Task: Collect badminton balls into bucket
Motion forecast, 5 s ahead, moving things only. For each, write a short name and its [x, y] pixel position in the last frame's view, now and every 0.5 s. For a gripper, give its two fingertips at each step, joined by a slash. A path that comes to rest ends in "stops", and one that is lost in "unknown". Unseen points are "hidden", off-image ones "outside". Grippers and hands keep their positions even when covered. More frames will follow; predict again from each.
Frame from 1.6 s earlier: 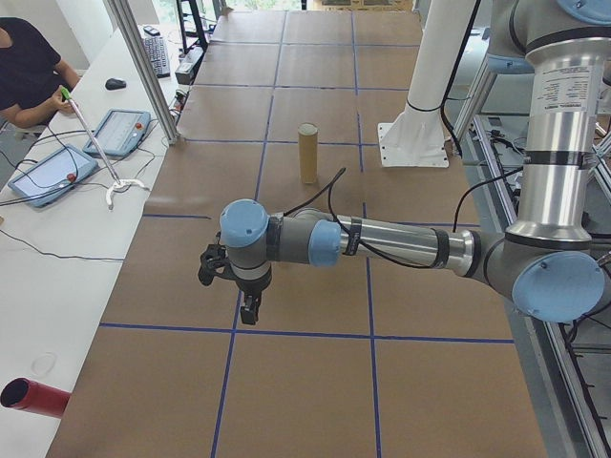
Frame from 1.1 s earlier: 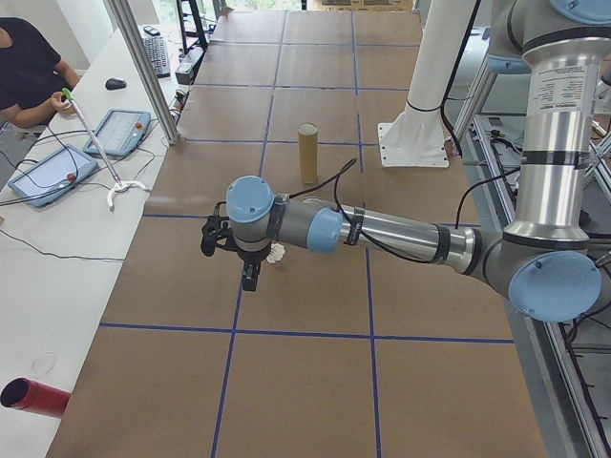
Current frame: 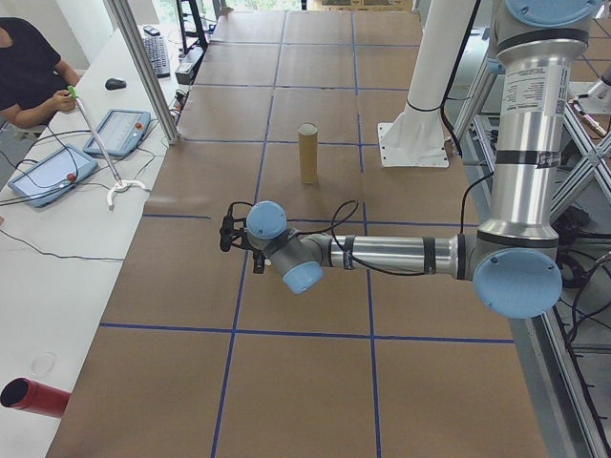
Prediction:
black robot gripper: [258, 273]/[261, 264] [266, 272]/[268, 262] [274, 270]/[276, 259] [275, 266]/[277, 255] [275, 263]/[276, 255] [275, 262]/[276, 256] [267, 244]/[268, 240] [260, 223]/[261, 218] [259, 198]/[261, 193] [259, 172]/[261, 168] [266, 149]/[268, 145]

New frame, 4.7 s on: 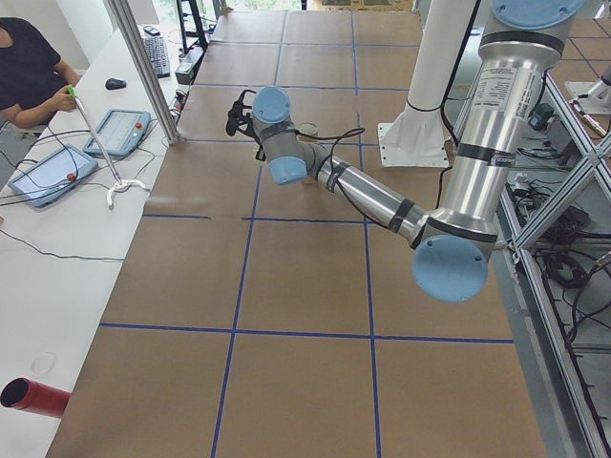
white badminton shuttlecock: hidden hidden [287, 119] [295, 121] [301, 122] [304, 118] [307, 117] [310, 116] [309, 121] [308, 125] [307, 127]
black robot gripper: [259, 160]/[262, 156] [272, 138]/[275, 134] [285, 119]/[287, 115] [293, 121]/[294, 116] [300, 120]/[300, 116] [304, 112]/[304, 109] [308, 111]/[308, 108] [311, 111]/[311, 108] [307, 111]/[309, 107] [302, 111]/[306, 106] [281, 120]/[288, 113]

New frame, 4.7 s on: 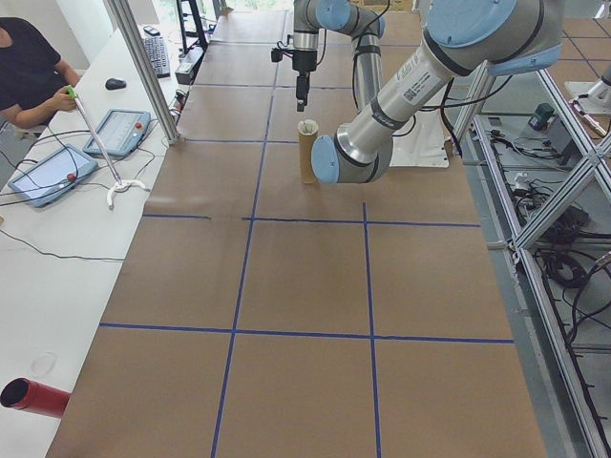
black robot gripper: [300, 112]/[305, 106] [264, 127]/[274, 119] [229, 146]/[244, 135] [202, 195]/[221, 177] [204, 226]/[219, 216] [207, 257]/[217, 254] [216, 287]/[224, 286] [230, 315]/[238, 313] [245, 343]/[252, 339] [249, 351]/[255, 346] [251, 356]/[257, 351]

